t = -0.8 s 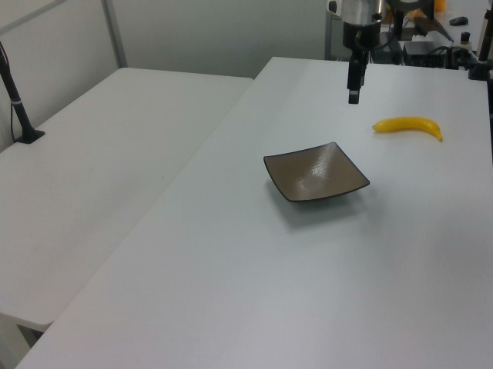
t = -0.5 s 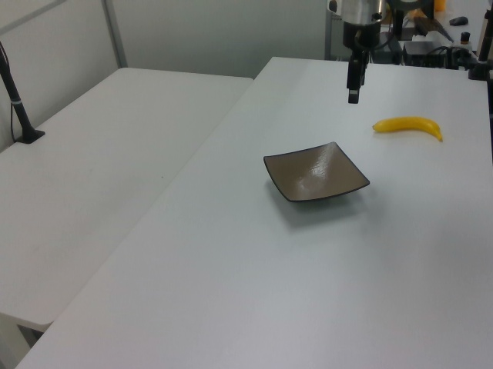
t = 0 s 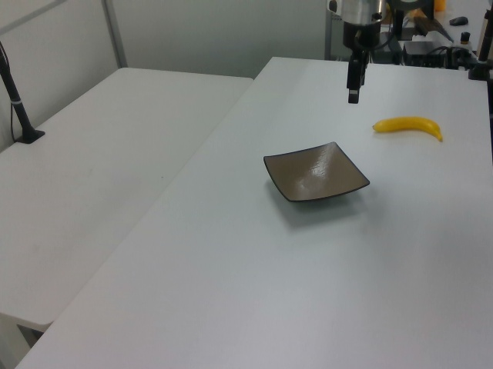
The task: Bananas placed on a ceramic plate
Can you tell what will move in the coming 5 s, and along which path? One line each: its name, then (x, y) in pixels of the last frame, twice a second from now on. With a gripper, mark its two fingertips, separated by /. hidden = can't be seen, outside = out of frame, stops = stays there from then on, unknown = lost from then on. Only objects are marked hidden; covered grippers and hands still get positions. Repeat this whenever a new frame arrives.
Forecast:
gripper: (359, 86)/(353, 102) (359, 86)/(354, 102) (358, 87)/(353, 104) (357, 90)/(352, 108) (367, 94)/(363, 114) (383, 80)/(378, 99) (400, 83)/(397, 100) (407, 95)/(409, 111) (411, 114)/(414, 129) (411, 123)/(413, 128) (407, 119)/(408, 124)

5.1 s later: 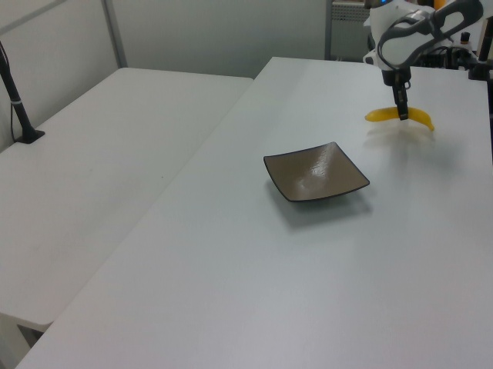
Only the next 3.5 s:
yellow banana: (401, 115) (366, 101) (334, 113) (316, 142) (314, 160) stops
gripper: (403, 115)/(404, 120) (375, 102)/(374, 106) (336, 117)/(333, 121) (323, 130)/(320, 136) (322, 115)/(313, 129) (348, 93)/(338, 107) (358, 94)/(351, 111) (364, 87)/(355, 104)

